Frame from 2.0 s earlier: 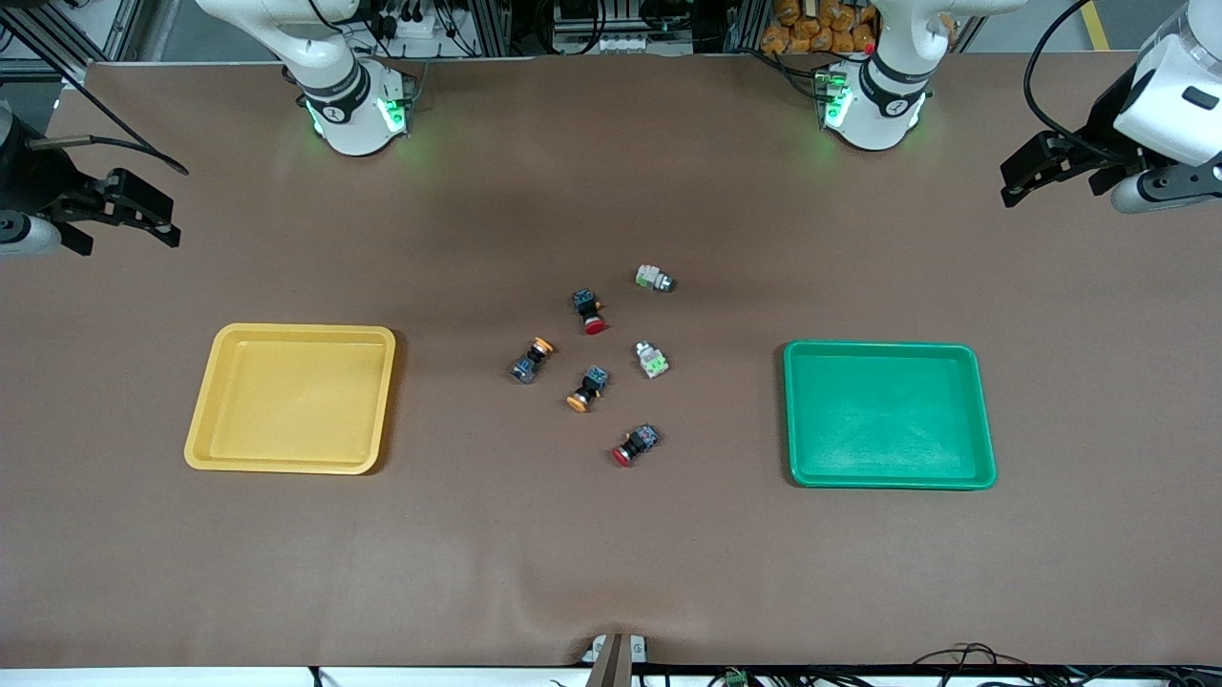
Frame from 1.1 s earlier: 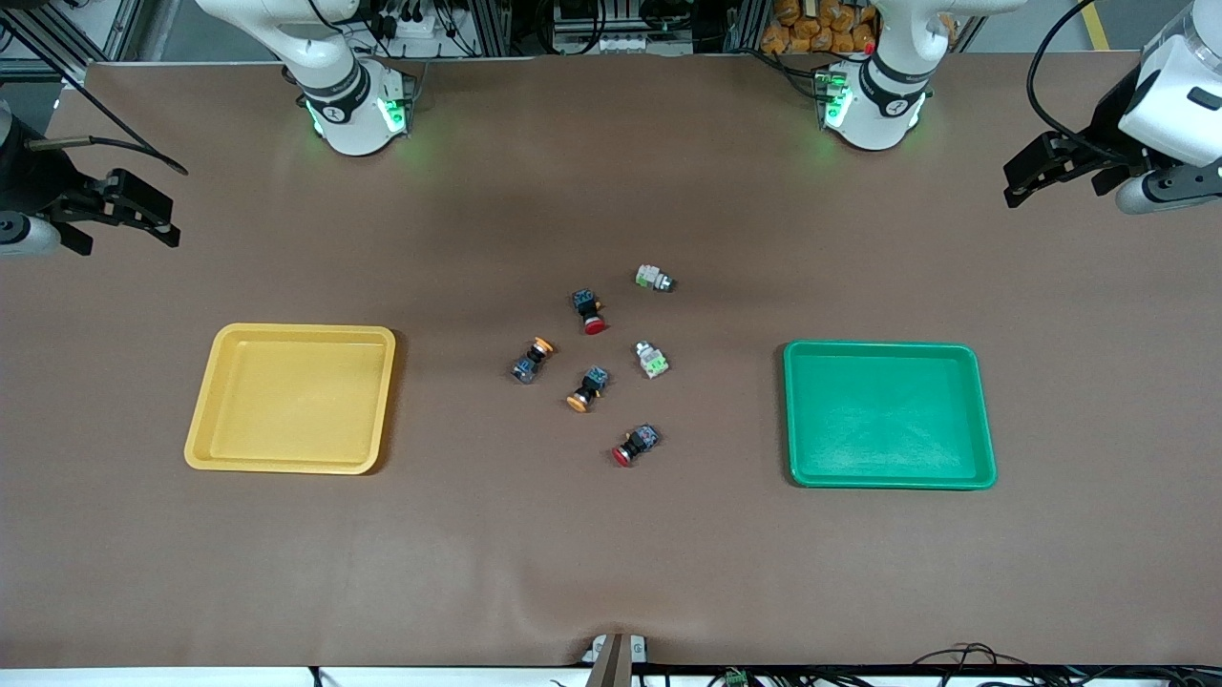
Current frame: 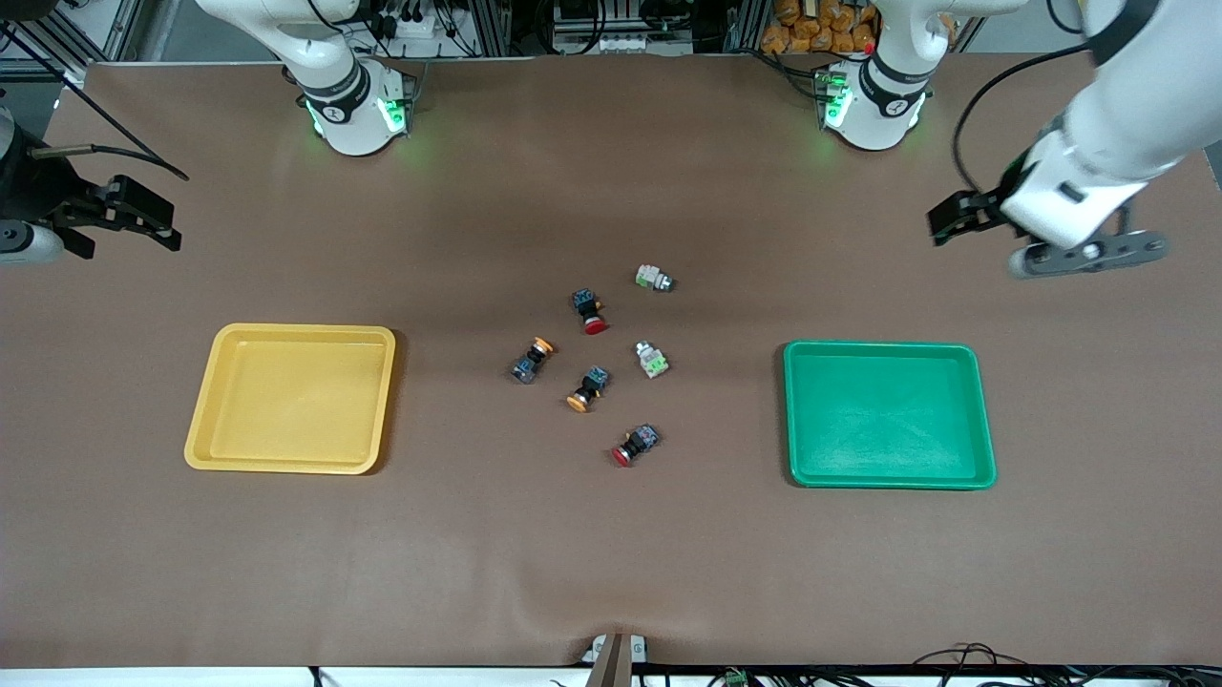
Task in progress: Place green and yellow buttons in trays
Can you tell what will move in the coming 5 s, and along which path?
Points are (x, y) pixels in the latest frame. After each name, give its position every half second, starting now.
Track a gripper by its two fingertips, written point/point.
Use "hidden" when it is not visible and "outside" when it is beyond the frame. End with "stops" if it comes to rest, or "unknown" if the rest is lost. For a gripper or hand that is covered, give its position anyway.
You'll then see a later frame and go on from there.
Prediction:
robot's left gripper: (935, 243)/(1008, 234) (843, 279)/(907, 267) (758, 301)/(814, 282) (699, 299)/(746, 273) (662, 284)/(699, 251) (638, 283)/(669, 248) (635, 285)/(663, 249) (641, 286)/(661, 263) (670, 320)/(682, 307) (764, 377)/(779, 364) (863, 398)/(878, 386)
robot's right gripper: (98, 252)/(177, 244) (101, 256)/(179, 248) (113, 269)/(189, 262) (149, 302)/(219, 295) (165, 292)/(233, 295) (215, 292)/(278, 295) (296, 312)/(355, 327) (368, 319)/(421, 342) (437, 326)/(485, 353) (479, 334)/(522, 363) (509, 349)/(537, 370)

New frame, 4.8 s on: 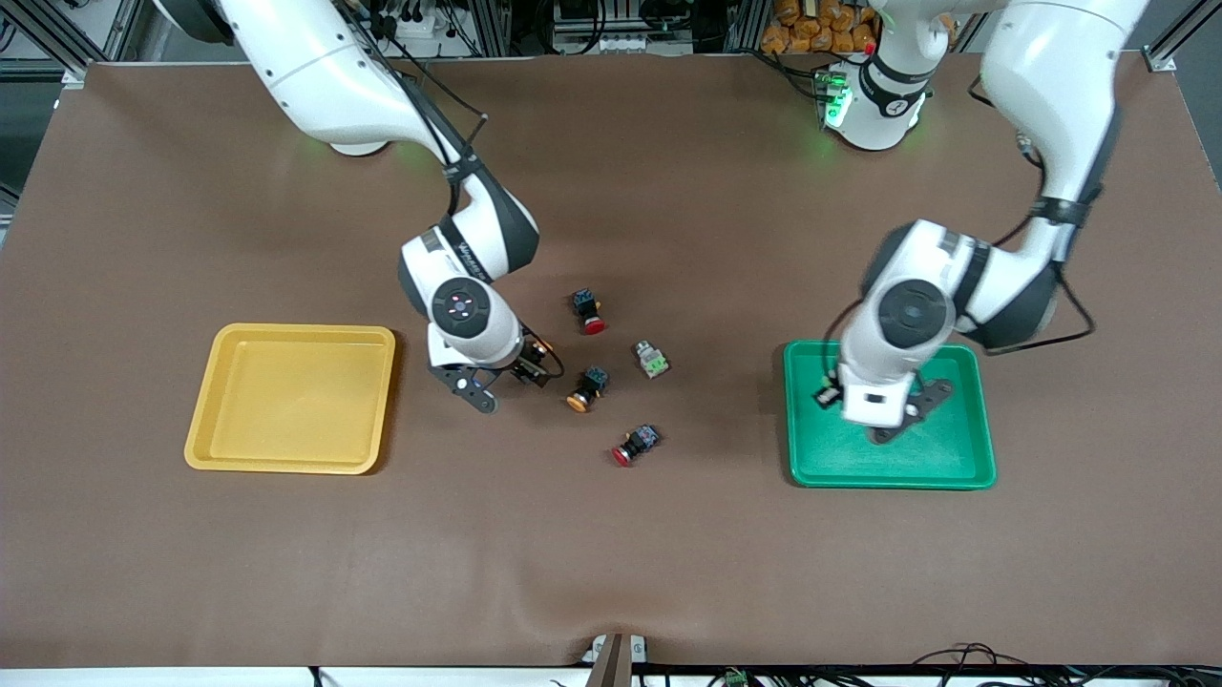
yellow-capped button: (531, 359) (529, 360) (510, 363) (425, 374) (339, 385) (279, 384) (284, 385) (286, 385) (286, 385) hidden hidden
robot's left gripper: (838, 396)/(853, 384) (888, 395)/(904, 384) (921, 400)/(939, 389) (904, 412)/(950, 385) (793, 389)/(832, 354) (671, 371)/(705, 332) (639, 367)/(672, 332) (639, 368)/(658, 346) (682, 381)/(696, 364) (846, 398)/(863, 380) (882, 405)/(900, 391)
robot's right gripper: (498, 346)/(535, 374) (514, 354)/(534, 369) (507, 359)/(521, 369) (418, 378)/(433, 388) (327, 393)/(344, 400) (266, 384)/(282, 391) (274, 384)/(289, 390) (265, 382)/(299, 396) (248, 379)/(295, 397) (286, 373)/(332, 396) (356, 366)/(400, 391)

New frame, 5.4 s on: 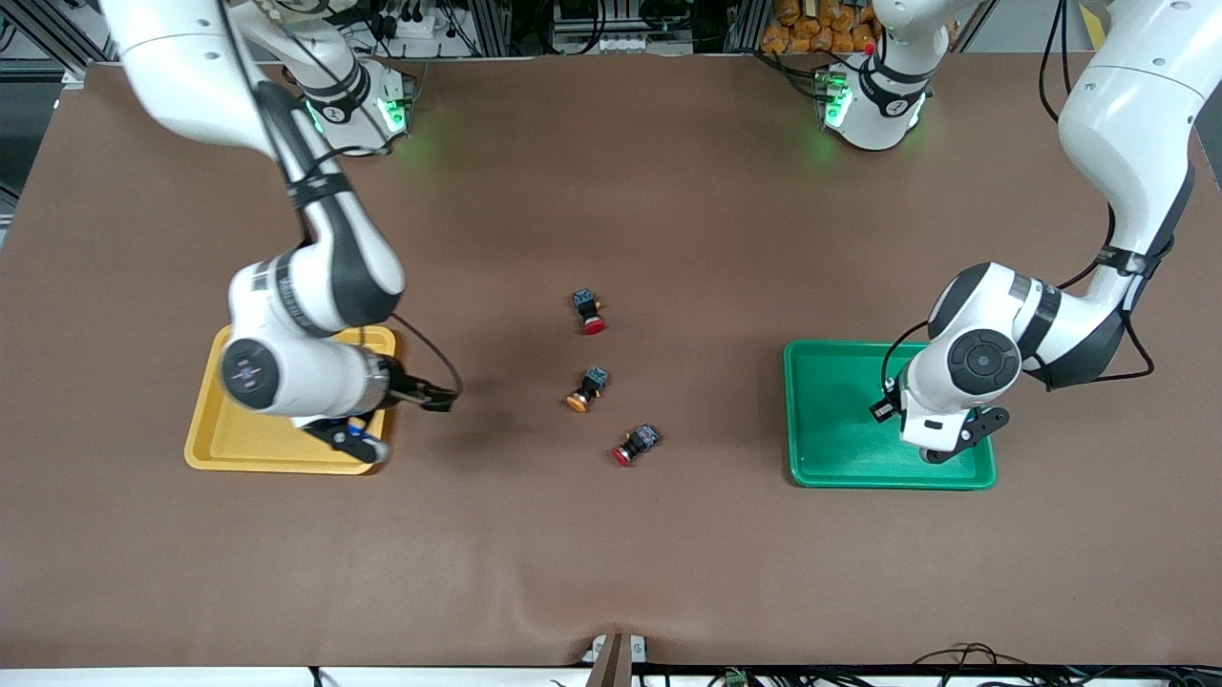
yellow-capped button: (588, 389) (588, 389) (588, 389) (588, 389) (561, 397) (508, 400) (406, 393) (342, 393) stops
robot's left gripper: (889, 406)/(909, 393) (882, 410)/(901, 398) (859, 421)/(897, 396) (884, 420)/(941, 401) (947, 412)/(1017, 401) (979, 378)/(1060, 373) (1000, 344)/(1084, 344) (1026, 300)/(1111, 300) (1024, 276)/(1108, 274) (1018, 229)/(1099, 226) (1001, 207)/(1081, 204)
robot's right gripper: (403, 373)/(450, 395) (485, 381)/(529, 403) (541, 374)/(583, 396) (569, 378)/(606, 399) (580, 393)/(597, 403) (500, 389)/(518, 401) (395, 392)/(416, 399) (326, 392)/(346, 395) (325, 390)/(345, 393) (328, 388)/(349, 391) (312, 388)/(358, 393)

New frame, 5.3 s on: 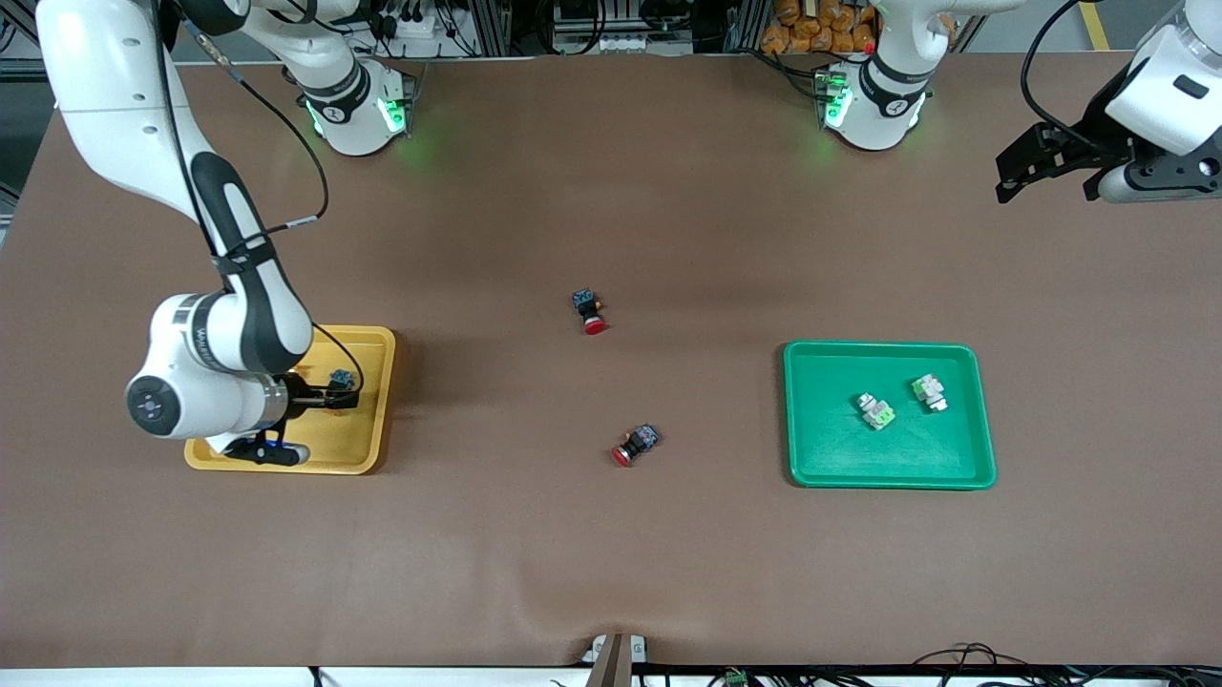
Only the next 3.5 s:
robot's left gripper: (1003, 200)/(1083, 196) (1011, 200)/(1092, 195) (1032, 213)/(1113, 205) (1032, 213)/(1114, 205) (1029, 213)/(1111, 205) (1013, 207)/(1096, 202) (1014, 207)/(1096, 202) (1025, 204)/(1108, 197)
robot's right gripper: (307, 390)/(354, 395) (259, 419)/(314, 421) (195, 382)/(261, 379) (118, 320)/(197, 319) (96, 261)/(175, 266) (93, 253)/(168, 261) stops

